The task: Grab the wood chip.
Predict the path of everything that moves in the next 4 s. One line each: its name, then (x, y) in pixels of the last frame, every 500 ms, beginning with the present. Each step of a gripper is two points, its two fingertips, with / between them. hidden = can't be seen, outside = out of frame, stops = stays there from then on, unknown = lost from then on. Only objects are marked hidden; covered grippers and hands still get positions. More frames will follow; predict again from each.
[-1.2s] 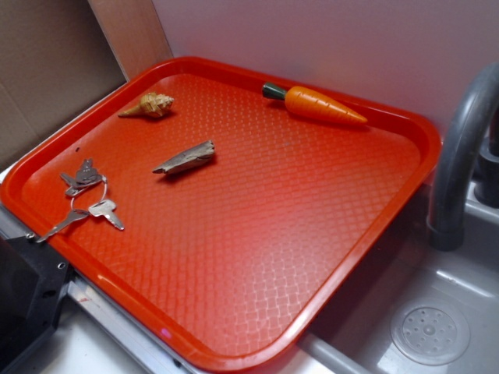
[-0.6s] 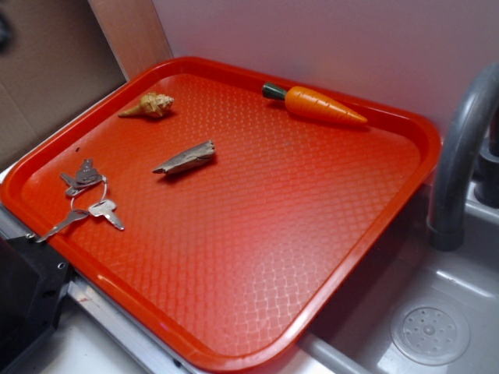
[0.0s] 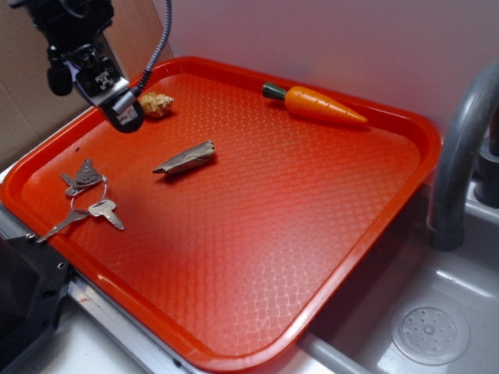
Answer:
wood chip: (187, 158) (187, 158) (187, 158) (189, 162) (192, 168) (192, 161) (175, 152) (116, 80) (66, 11)
robot's right gripper: (123, 96)/(145, 115) (125, 96)/(147, 116) (192, 137)/(217, 161) (203, 156)/(226, 187) (185, 162)/(205, 191) (191, 166)/(204, 183) (184, 165)/(197, 181) (88, 103)/(105, 113) outside/(92, 2)

